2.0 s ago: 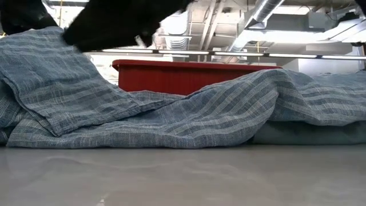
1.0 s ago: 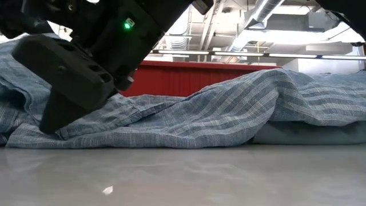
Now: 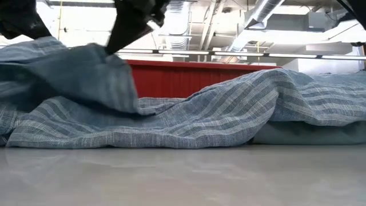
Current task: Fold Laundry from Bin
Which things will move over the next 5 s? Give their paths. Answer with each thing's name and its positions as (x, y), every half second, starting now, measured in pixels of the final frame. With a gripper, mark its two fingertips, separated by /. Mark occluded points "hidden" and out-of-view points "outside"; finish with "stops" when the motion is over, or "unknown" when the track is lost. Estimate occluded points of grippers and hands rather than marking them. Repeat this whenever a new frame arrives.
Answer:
blue striped garment: (174, 103) (174, 103) (174, 103) (175, 104) (175, 105) (181, 111) (182, 114) (182, 114) (182, 114) (180, 115) (178, 116)
left gripper: (52, 38)/(49, 40) (44, 43)/(41, 46) (39, 45)/(35, 48) (25, 55)/(21, 58) (27, 67)/(23, 69) (17, 83)/(12, 85) (7, 85)/(2, 84) (14, 70)/(2, 65) (21, 71)/(15, 72) outside outside
right gripper: (106, 53)/(109, 54) (144, 54)/(148, 55) (146, 51)/(150, 52) (158, 64)/(162, 65) (174, 67)/(179, 68) (198, 53)/(203, 54) (218, 47)/(224, 57) (224, 20)/(228, 30) (264, 34)/(269, 44) (266, 35)/(271, 44) (268, 35)/(274, 44)

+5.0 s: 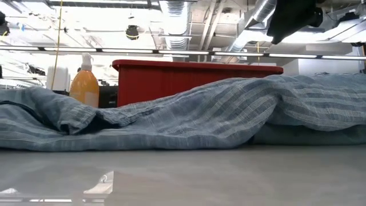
left gripper: outside outside outside outside (153, 25)/(151, 39) (150, 33)/(147, 47) (146, 38)/(144, 53) (142, 34)/(142, 51) (137, 30)/(138, 49) (137, 29)/(137, 48) (136, 28)/(135, 47)
right gripper: (268, 35)/(274, 44) (263, 39)/(269, 47) (264, 49)/(270, 55) (275, 69)/(280, 69) (287, 83)/(293, 82) (299, 87)/(307, 87) (307, 86)/(313, 86) (307, 71)/(317, 72) (312, 73)/(331, 77) (314, 80)/(331, 83) (316, 87)/(331, 89)

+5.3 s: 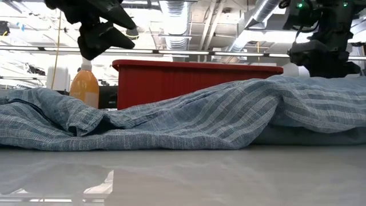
left gripper: (136, 27)/(134, 46) (124, 15)/(125, 38) (124, 13)/(124, 36) (127, 17)/(126, 38) (128, 20)/(128, 40) (130, 24)/(129, 43) (127, 30)/(127, 47) (130, 36)/(128, 52) (143, 35)/(139, 51) stops
right gripper: (317, 92)/(332, 93) (296, 70)/(303, 70) (301, 69)/(306, 68) (316, 74)/(323, 74) (323, 72)/(333, 72) (330, 70)/(344, 71) (351, 53)/(362, 54) outside outside outside outside

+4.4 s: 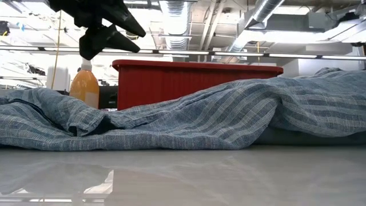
left gripper: (145, 34)/(140, 50) (145, 33)/(140, 50) (145, 32)/(140, 49) (170, 13)/(171, 28) (265, 4)/(250, 23) (318, 24)/(295, 43) (320, 53)/(303, 66) (323, 70)/(310, 79) (320, 73)/(312, 79) (303, 73)/(299, 76) (289, 74)/(284, 77)
right gripper: outside outside (365, 57)/(365, 60) (357, 70)/(361, 72) (350, 80)/(356, 81) (345, 79)/(351, 79) (338, 73)/(344, 74) (330, 64)/(338, 68) (331, 42)/(346, 61) (343, 20)/(359, 60) (330, 65)/(345, 78)

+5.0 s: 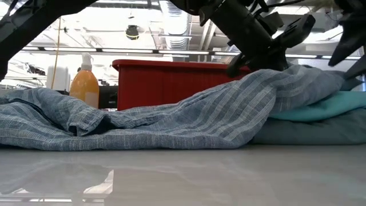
blue striped garment: (175, 113) (175, 113) (176, 113) (177, 113) (177, 113) (177, 113) (177, 113) (177, 113) (174, 111) (167, 106) (160, 102)
left gripper: (289, 74)/(284, 77) (289, 74)/(285, 77) (300, 71)/(295, 73) (312, 66)/(307, 69) (315, 66)/(311, 70) (315, 68)/(311, 71) (309, 72)/(298, 75) (291, 55)/(274, 63) (264, 27)/(251, 38) (228, 35)/(219, 45) (192, 44)/(187, 52)
right gripper: (330, 65)/(345, 78) (324, 49)/(342, 67) (323, 37)/(340, 58) (328, 43)/(347, 63) (334, 55)/(354, 72) (340, 64)/(356, 76) (342, 70)/(351, 76) (339, 69)/(345, 72) (337, 67)/(343, 70) outside outside

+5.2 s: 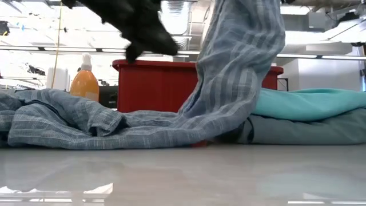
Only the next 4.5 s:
blue striped garment: (157, 100) (126, 103) (81, 102) (80, 110) (80, 114) (80, 114) (82, 116) (97, 115) (115, 112) (132, 108)
left gripper: (178, 47)/(174, 54) outside outside outside outside outside (14, 100)/(0, 102) (42, 93)/(30, 96) (76, 85)/(67, 88) (120, 80)/(114, 90)
right gripper: outside outside outside (19, 18)/(38, 44) (117, 4)/(114, 27) (168, 67)/(185, 75) (169, 107)/(194, 113) (182, 100)/(202, 104) (200, 84)/(211, 86) (214, 65)/(220, 65)

